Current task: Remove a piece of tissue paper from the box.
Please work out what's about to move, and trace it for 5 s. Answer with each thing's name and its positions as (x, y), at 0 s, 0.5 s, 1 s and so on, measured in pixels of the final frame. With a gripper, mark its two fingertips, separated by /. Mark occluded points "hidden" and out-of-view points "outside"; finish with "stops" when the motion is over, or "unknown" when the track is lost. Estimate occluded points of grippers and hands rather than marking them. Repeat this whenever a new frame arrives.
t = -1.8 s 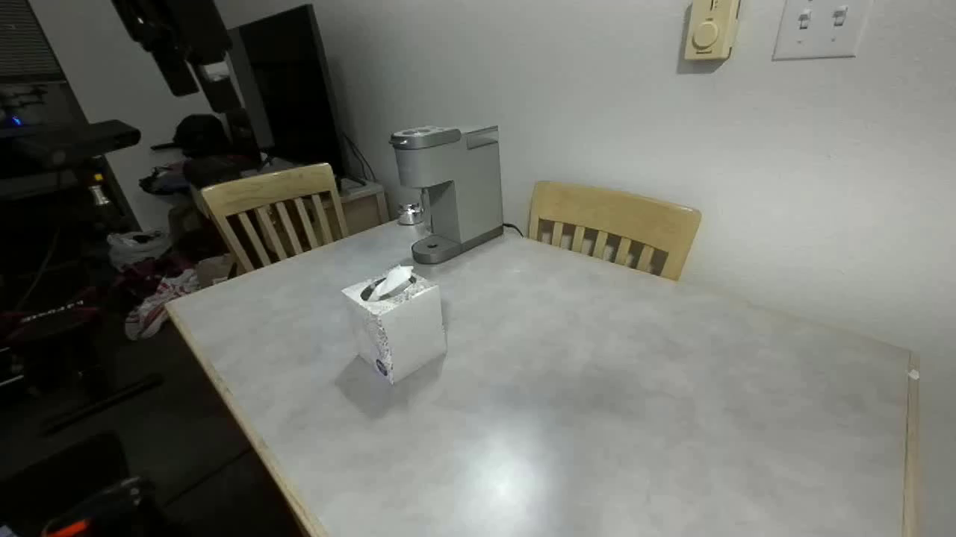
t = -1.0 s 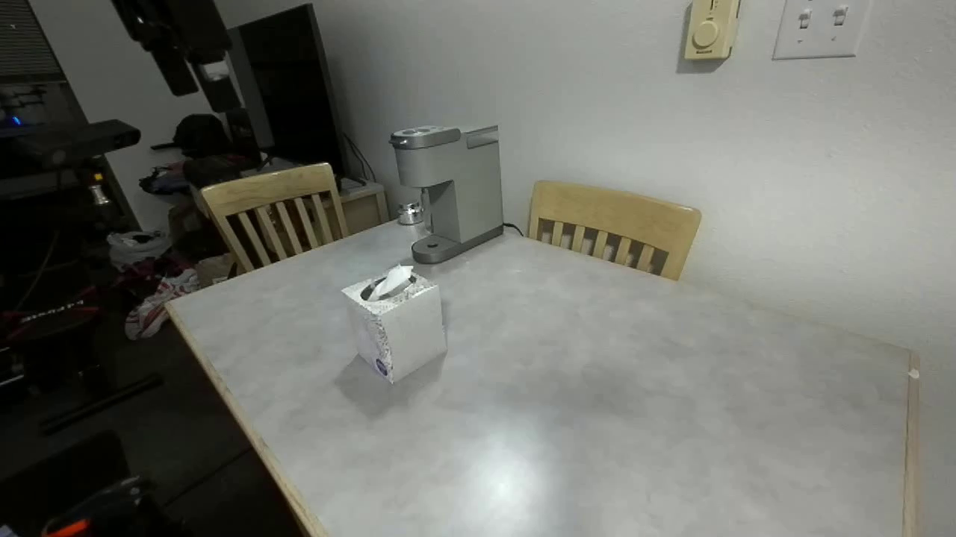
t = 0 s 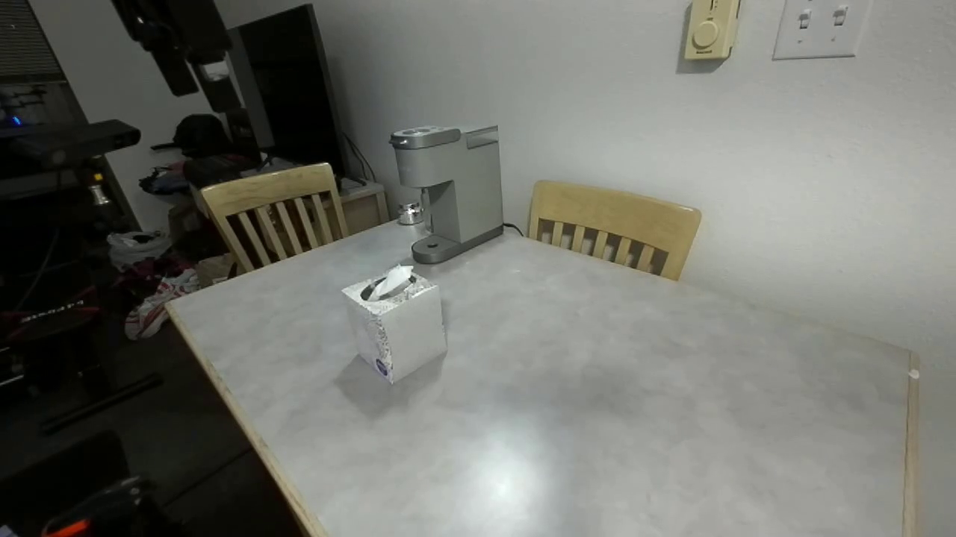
gripper: (230, 104)/(190, 91) (230, 104)/(190, 91) (230, 104)/(190, 91) (230, 105)/(190, 91) (230, 104)/(190, 91) (232, 102)/(191, 89) (282, 86)/(232, 78) (336, 93)/(285, 85) (364, 113)/(315, 101) (371, 138)/(324, 122) (365, 161)/(320, 144)

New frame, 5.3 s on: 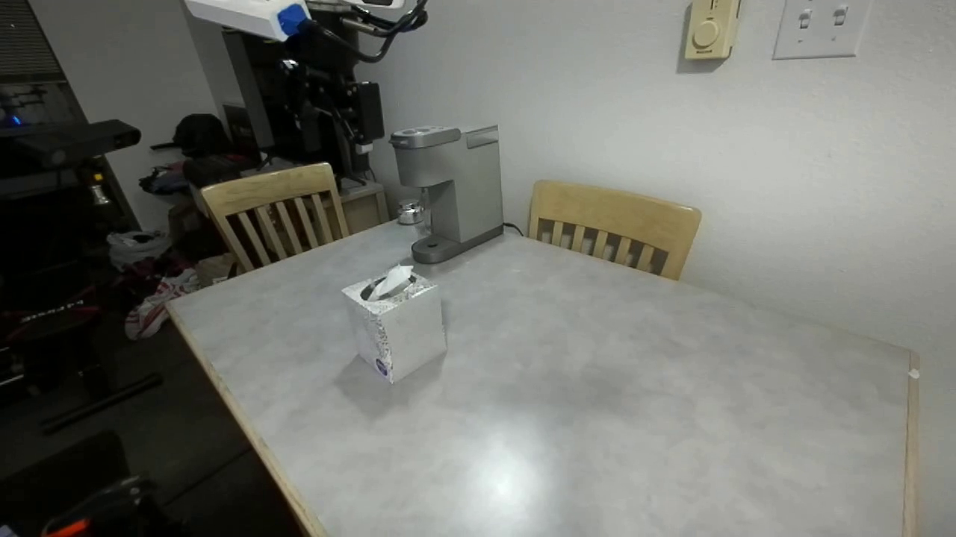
white tissue sheet: (390, 283) (390, 283) (390, 283) (390, 283) (390, 283) (390, 283) (390, 283) (388, 282) (384, 278) (385, 268) (386, 259)
gripper: (362, 170)/(316, 151) (362, 172)/(318, 153) (371, 214)/(330, 191) (377, 250)/(340, 218) (382, 277)/(348, 241) (397, 282)/(363, 246) (405, 287)/(372, 250) (403, 287)/(377, 259) (392, 281)/(383, 271) (384, 268)/(384, 268) (374, 236)/(373, 235)

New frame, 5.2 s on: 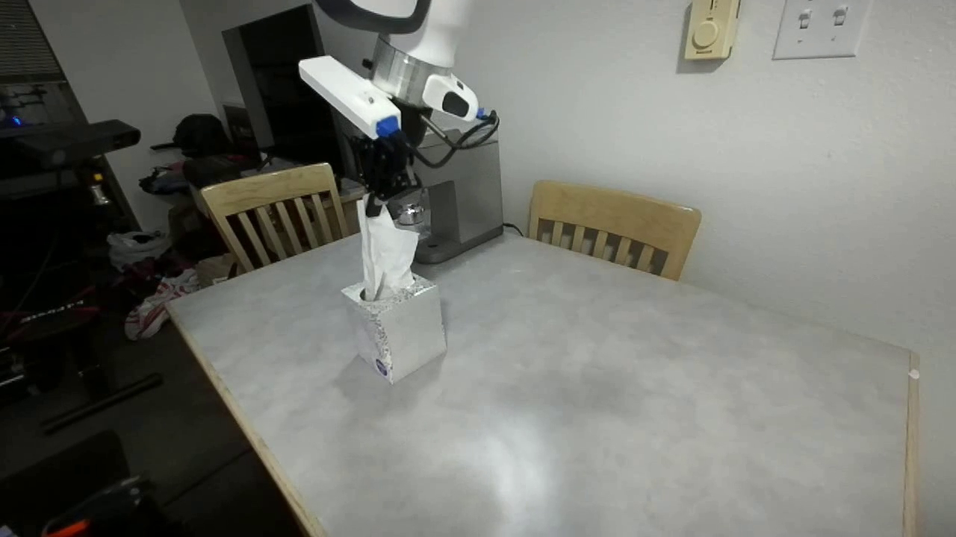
white tissue sheet: (387, 255) (389, 239) (400, 220) (421, 204) (450, 210) (468, 272) (487, 338) (506, 392) (496, 438) (482, 463) (474, 476)
gripper: (373, 216)/(372, 216) (384, 185)/(383, 185) (402, 170)/(402, 170) (423, 152)/(423, 151) (447, 152)/(446, 152) (471, 203)/(470, 202) (486, 284)/(485, 284) (512, 340)/(510, 340) (500, 408)/(499, 407) (487, 450)/(486, 450) (481, 477)/(465, 468)

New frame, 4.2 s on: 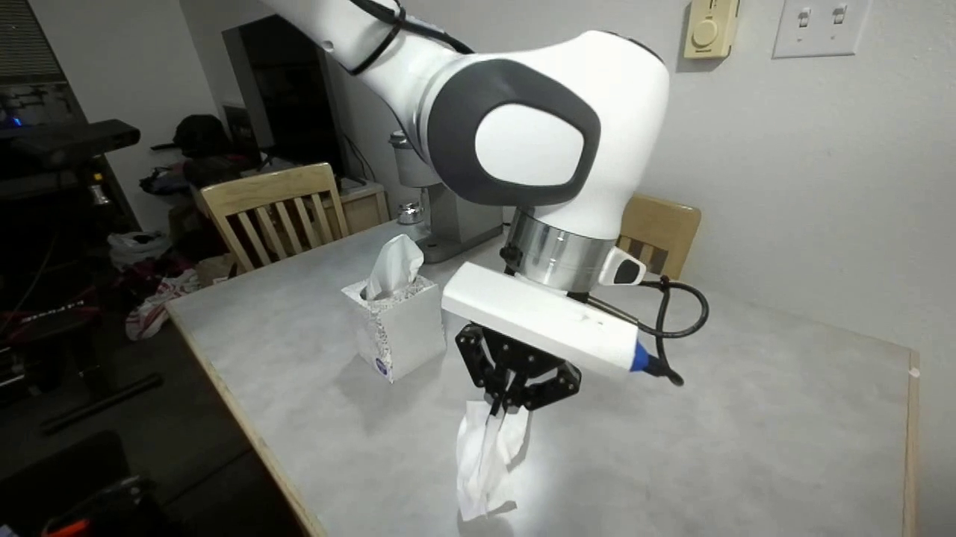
white tissue sheet: (487, 455) (479, 468) (470, 482) (464, 474) (443, 484) (436, 488) stops
gripper: (496, 428)/(494, 427) (481, 461)/(478, 460) (488, 483)/(457, 465) (528, 465)/(459, 430) (555, 411)/(477, 379) (560, 357)/(479, 327) (526, 305)/(448, 272) (497, 252)/(424, 227) (472, 223)/(404, 203) (458, 219)/(392, 203) (454, 219)/(389, 202)

